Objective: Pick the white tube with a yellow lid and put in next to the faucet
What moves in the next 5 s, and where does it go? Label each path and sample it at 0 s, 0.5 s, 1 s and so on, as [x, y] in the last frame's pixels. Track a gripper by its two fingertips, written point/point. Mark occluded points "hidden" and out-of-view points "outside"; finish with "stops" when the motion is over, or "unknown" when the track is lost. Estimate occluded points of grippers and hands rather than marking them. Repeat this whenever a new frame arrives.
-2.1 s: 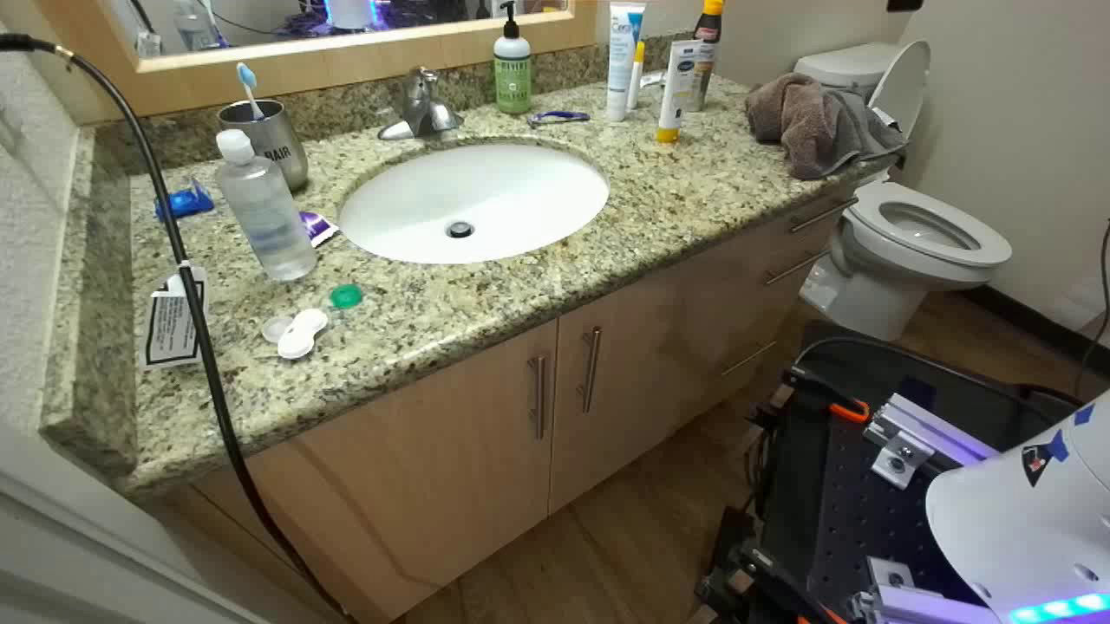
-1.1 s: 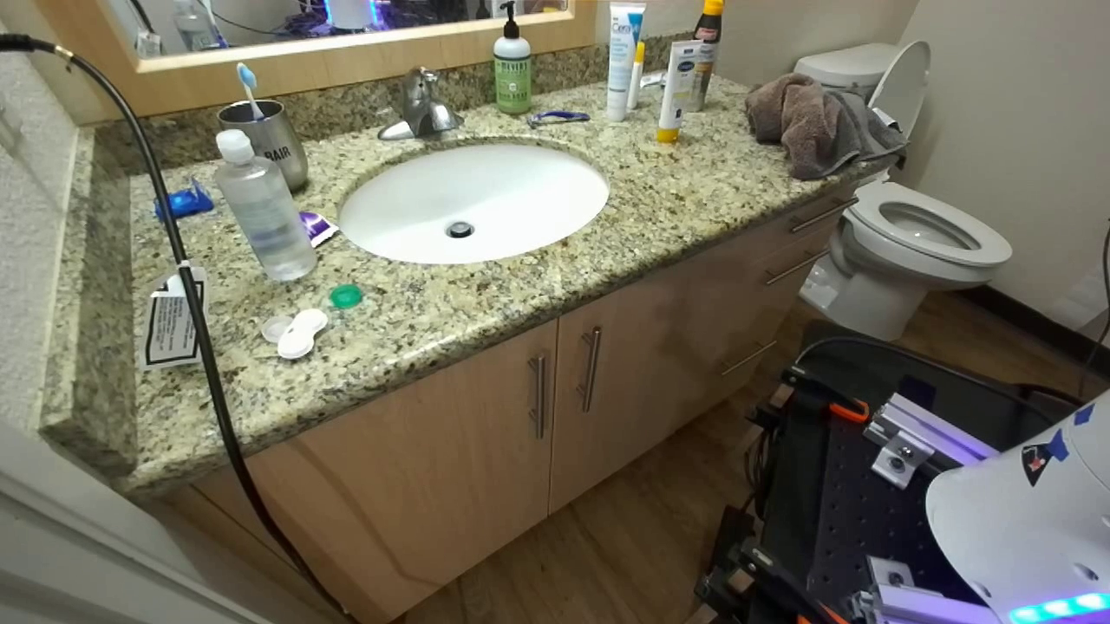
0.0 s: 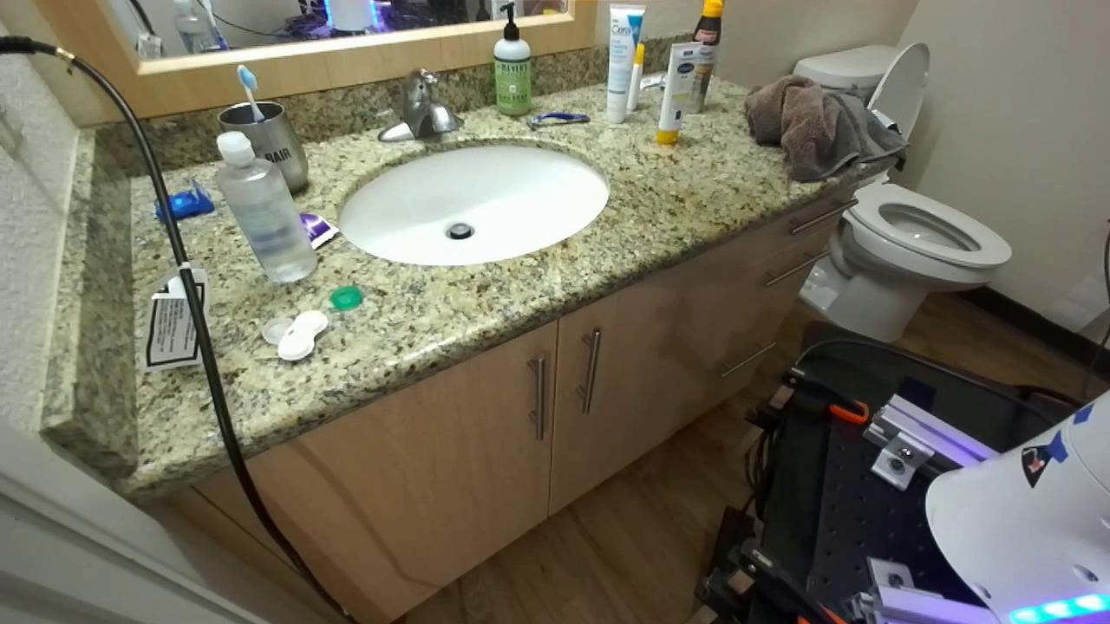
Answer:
gripper: outside outside [714, 2]/outside [705, 19]/[654, 7] [706, 36]/[667, 15] [719, 46]/[678, 30] [703, 59]/[663, 42] [688, 69]/[650, 51] [694, 65]/[657, 47] [703, 75]/[667, 60] [688, 74]/[671, 67]

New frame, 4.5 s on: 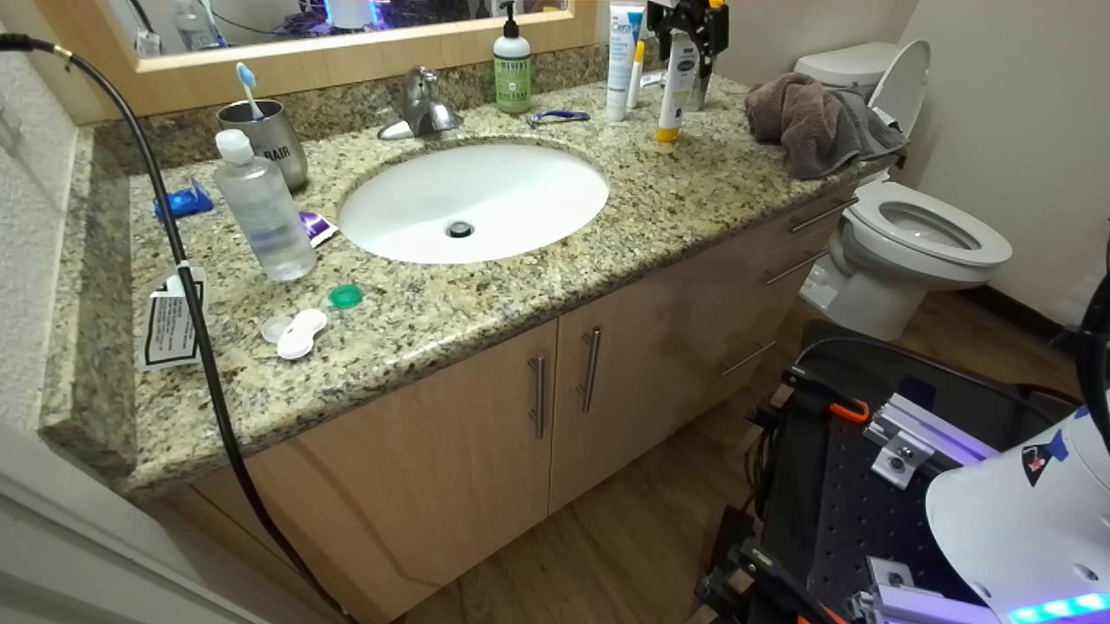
white tube with yellow lid: [678, 90] [673, 88] [668, 87] [647, 53] [629, 11] [594, 14] [557, 24] hidden hidden [421, 0] [385, 0]
gripper: [704, 75]/[667, 59] [689, 75]/[671, 66] [676, 67]/[674, 66] [658, 21]/[656, 20] outside outside outside outside outside outside outside

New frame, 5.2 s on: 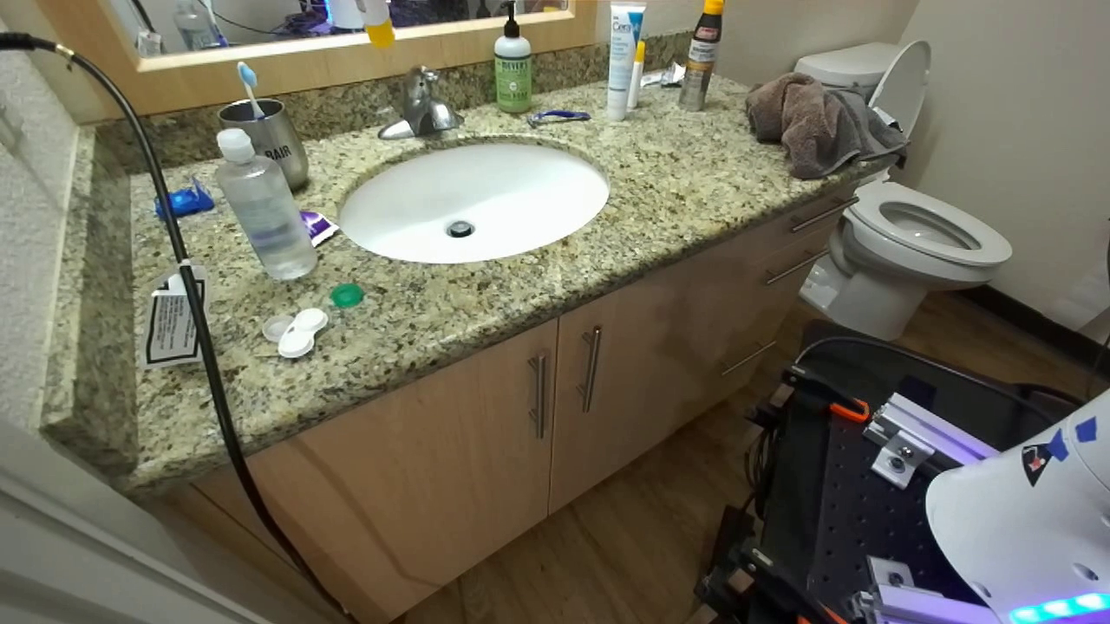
white tube with yellow lid: [371, 0] [370, 3] [364, 19] [358, 35] [352, 52] [348, 70] [345, 86] [346, 98] [344, 106] [337, 106] [324, 102]
gripper: outside outside outside outside [339, 7]/[336, 6] [334, 44]/[331, 43] [351, 51]/[348, 50] [354, 76]/[352, 74] [335, 76]/[333, 75] [335, 80]/[332, 79] [306, 73]/[304, 71]

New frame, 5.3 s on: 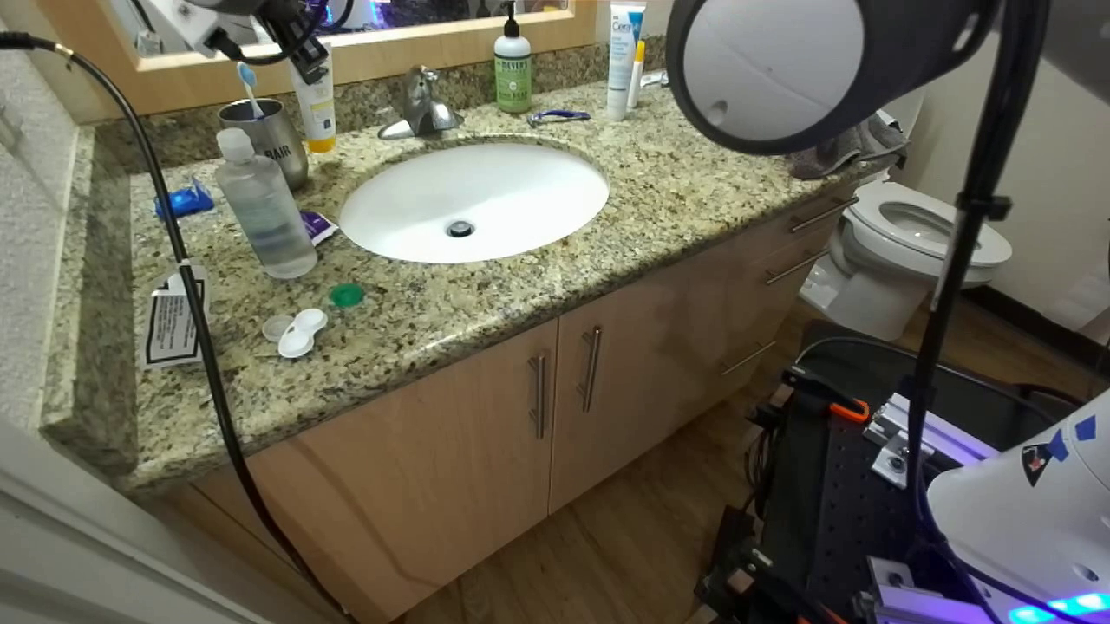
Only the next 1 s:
white tube with yellow lid: [316, 101] [368, 123] [473, 226]
gripper: [311, 78]/[309, 76] [364, 121]/[349, 104] [375, 130]/[346, 95]

